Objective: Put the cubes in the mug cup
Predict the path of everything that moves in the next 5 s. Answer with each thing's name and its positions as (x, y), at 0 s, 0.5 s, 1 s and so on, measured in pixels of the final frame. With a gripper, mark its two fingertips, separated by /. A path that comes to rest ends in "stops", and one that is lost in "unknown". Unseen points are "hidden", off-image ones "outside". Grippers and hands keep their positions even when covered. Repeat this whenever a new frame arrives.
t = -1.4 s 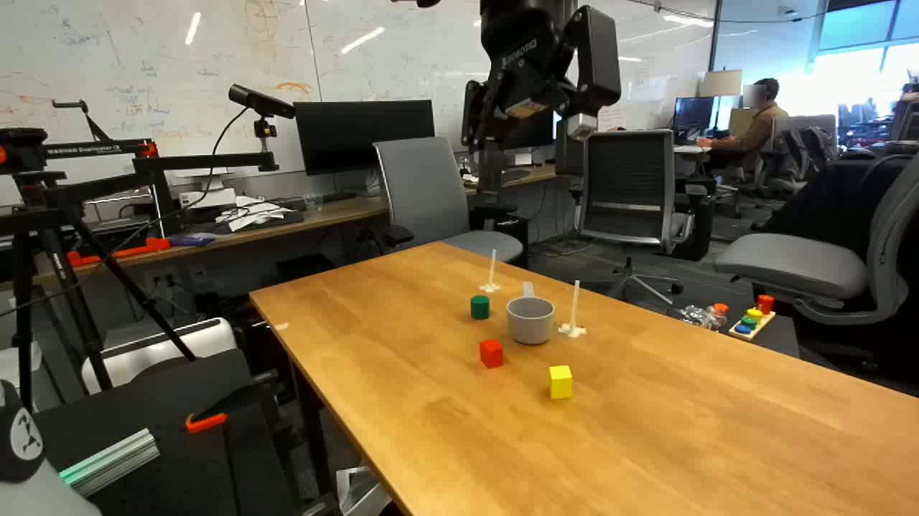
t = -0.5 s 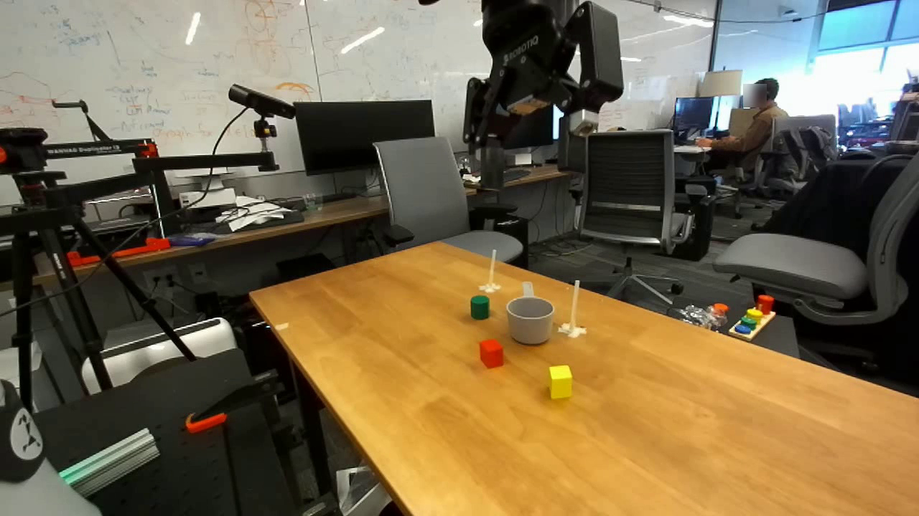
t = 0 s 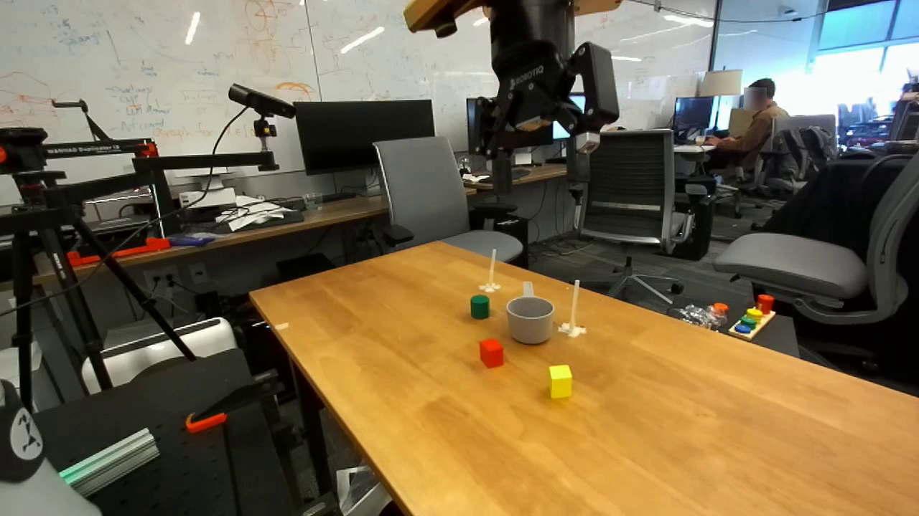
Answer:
red cube: (491, 353) (491, 353) (491, 353) (491, 353) (491, 353) (491, 353) (491, 353) (492, 354) (495, 358) (513, 331) (523, 298)
gripper: (579, 184)/(508, 197) (558, 226)/(501, 231) (530, 293)/(481, 291) (492, 311)/(446, 311) (515, 317)/(468, 319) (524, 338)/(477, 339) (520, 347)/(473, 348) (509, 354)/(484, 355) (510, 360)/(487, 359) (526, 339)/(502, 338) (553, 279)/(529, 280)

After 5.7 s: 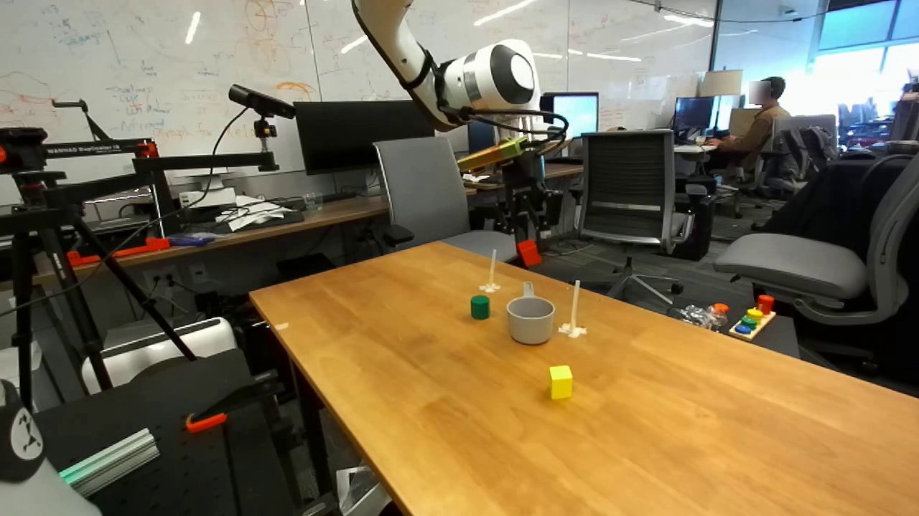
red cube: (528, 254) (525, 276) (522, 305) (528, 325) stops
gripper: (544, 253)/(525, 254) (540, 276)/(522, 276) (535, 306)/(517, 304) (545, 302)/(511, 300) (539, 294)/(503, 293) (498, 278)/(463, 281) (492, 289)/(453, 294) (489, 296)/(450, 303) (489, 295)/(451, 301) (500, 282)/(464, 287) (490, 300)/(456, 300)

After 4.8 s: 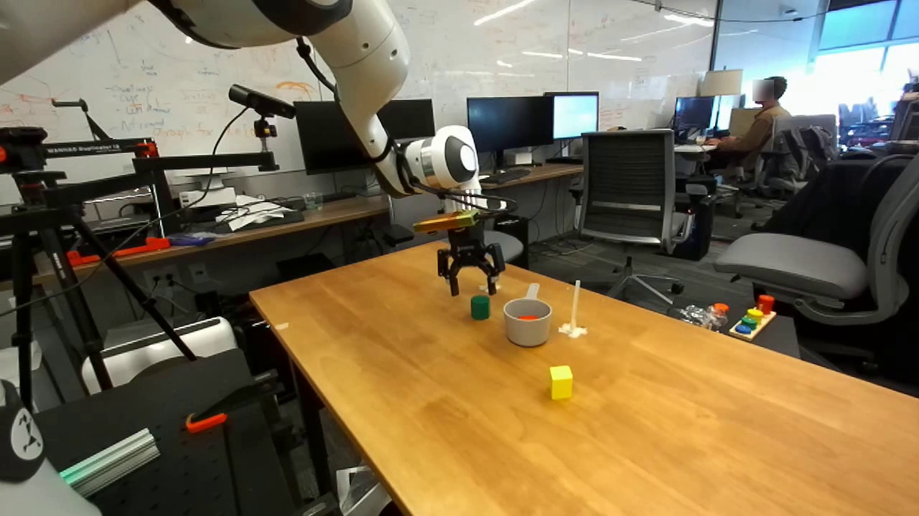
green cylinder block: (480, 307) (481, 304) (475, 308) (474, 308) (474, 308) (474, 308) (476, 308) (490, 291) (508, 271) (513, 277) (517, 287)
gripper: (493, 294)/(458, 295) (493, 298)/(460, 298) (496, 292)/(463, 293) (496, 293)/(462, 293) (500, 302)/(466, 302) (493, 310)/(464, 310) (489, 314)/(472, 313) (498, 300)/(482, 300) (534, 265)/(517, 266) (535, 279)/(518, 279) (532, 290)/(515, 290)

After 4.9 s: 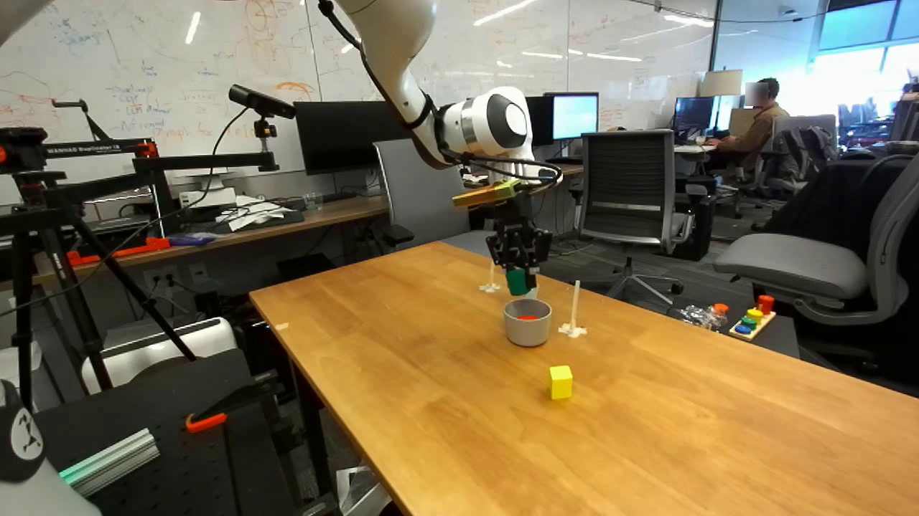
green cylinder block: (517, 282) (519, 300) (520, 311) stops
gripper: (532, 288)/(515, 288) (535, 295)/(508, 294) (541, 283)/(504, 284) (570, 278)/(528, 278) (578, 319)/(531, 314) (574, 355)/(521, 347) (606, 354)/(537, 349) (603, 357)/(537, 356) (595, 358)/(534, 358) (597, 370)/(536, 370) (596, 383)/(538, 382)

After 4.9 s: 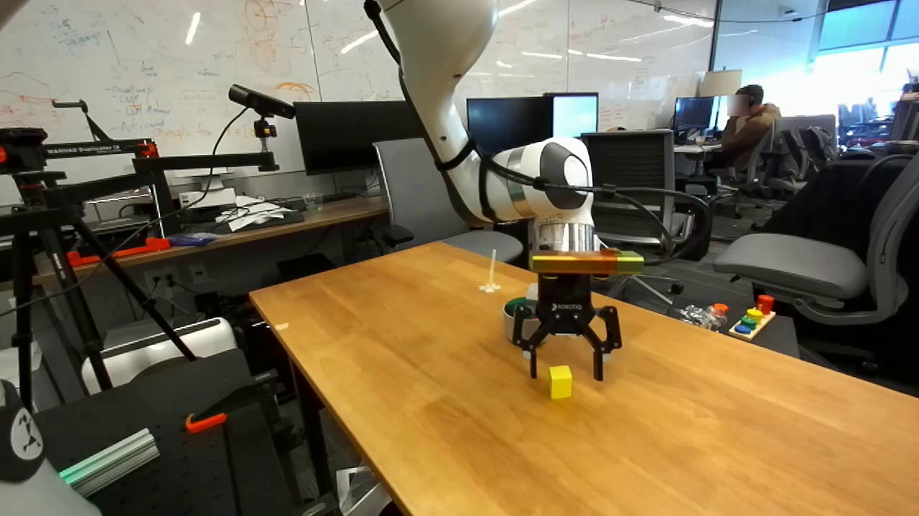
yellow cube: (560, 381) (565, 380) (571, 379) (572, 378) (572, 377) (572, 378) (573, 380) (574, 380) (575, 364) (574, 346) (545, 291)
gripper: (597, 381)/(537, 379) (587, 397)/(559, 396) (580, 396)/(576, 396) (599, 381)/(558, 380) (600, 353)/(540, 349) (605, 364)/(550, 353) (609, 389)/(562, 371) (598, 396)/(571, 384) (598, 401)/(583, 393) (587, 357)/(574, 351) (553, 289)/(541, 286)

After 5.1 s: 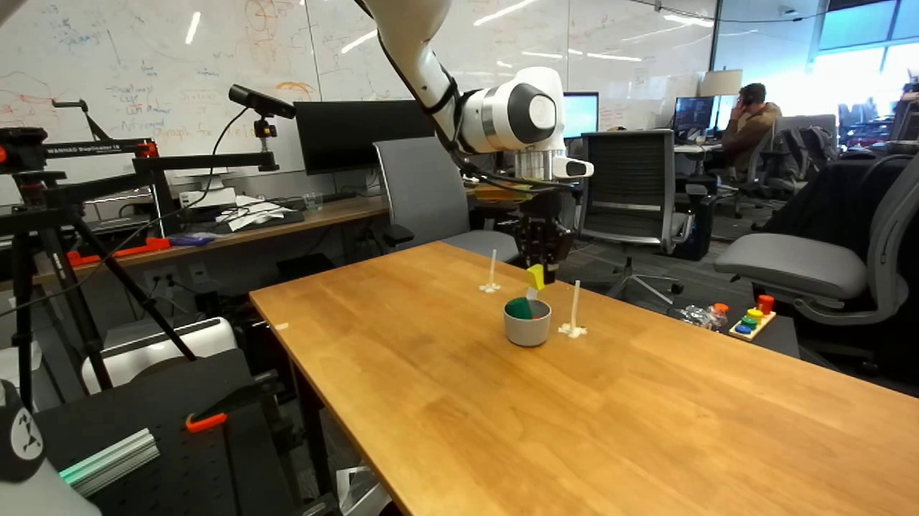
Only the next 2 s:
yellow cube: (537, 277) (536, 287) (535, 299) (538, 310) (538, 310)
gripper: (550, 284)/(538, 281) (547, 289)/(536, 286) (548, 306)/(532, 302) (560, 299)/(527, 290) (550, 252)/(516, 247)

